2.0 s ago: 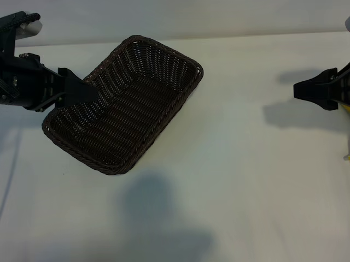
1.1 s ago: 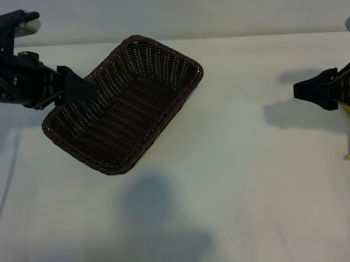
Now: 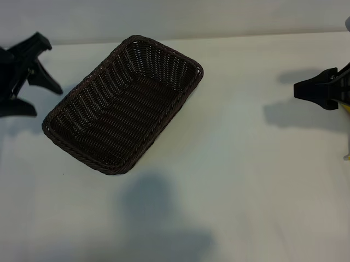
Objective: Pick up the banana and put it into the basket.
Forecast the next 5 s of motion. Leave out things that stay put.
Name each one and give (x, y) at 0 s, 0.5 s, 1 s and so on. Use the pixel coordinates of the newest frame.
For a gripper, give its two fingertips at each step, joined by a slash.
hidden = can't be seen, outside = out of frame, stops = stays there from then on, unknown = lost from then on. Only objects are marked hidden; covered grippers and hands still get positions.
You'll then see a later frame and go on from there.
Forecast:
dark brown wicker basket: (124, 106) (124, 106) (124, 106) (124, 106) (124, 106) (124, 106) (129, 102) (137, 96) (145, 89) (157, 83) (180, 88)
robot's left gripper: (32, 105)/(56, 85) (21, 132)/(47, 111) (33, 145)/(59, 125) (53, 165)/(76, 145) (59, 158)/(81, 139) (74, 160)/(93, 142) (83, 154)/(88, 148) (83, 136)/(88, 130) (72, 101)/(78, 96) (79, 96)/(86, 93) (115, 94)/(121, 92)

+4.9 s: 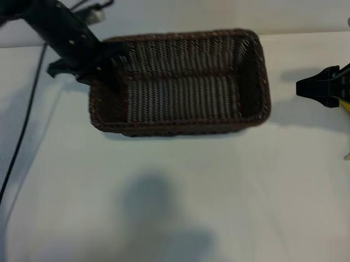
dark brown wicker basket: (179, 83) (184, 110) (187, 118) stops
robot's left gripper: (111, 89)/(117, 88) (121, 110)/(127, 109) (125, 114)/(131, 114) (124, 114)/(131, 113) (116, 111)/(137, 108) (106, 96)/(129, 95) (84, 61)/(109, 61) (38, 53)/(64, 54) outside/(2, 36) outside outside

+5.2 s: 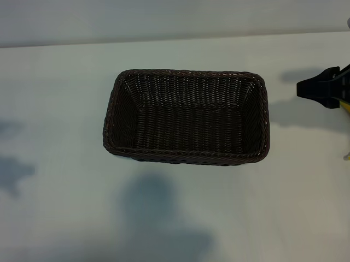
yellow banana: (348, 111) (348, 111) (348, 111) (348, 111) (348, 111) (348, 111) (349, 111) (349, 110) (349, 105) (349, 79) (326, 61)
robot's right gripper: (301, 90)/(323, 88) (301, 90)/(323, 88) (301, 90)/(323, 88) (301, 88)/(324, 88) (322, 83)/(348, 82) outside outside outside outside outside (343, 69)/outside

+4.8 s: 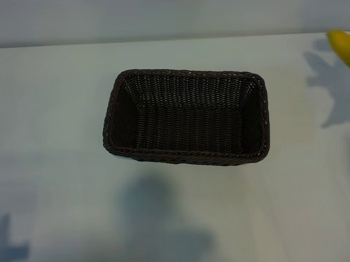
yellow banana: (348, 62) (279, 59) (225, 74) (209, 80) (192, 92) (186, 105) (185, 104) stops
robot's right gripper: outside (287, 68)/(304, 62) (232, 82)/(246, 71) (214, 86)/(220, 67) (203, 95)/(207, 77) (196, 109)/(200, 93) (195, 109)/(199, 91) (195, 114)/(203, 92) (190, 87)/(207, 68) (246, 49)/(271, 42) (334, 34)/outside

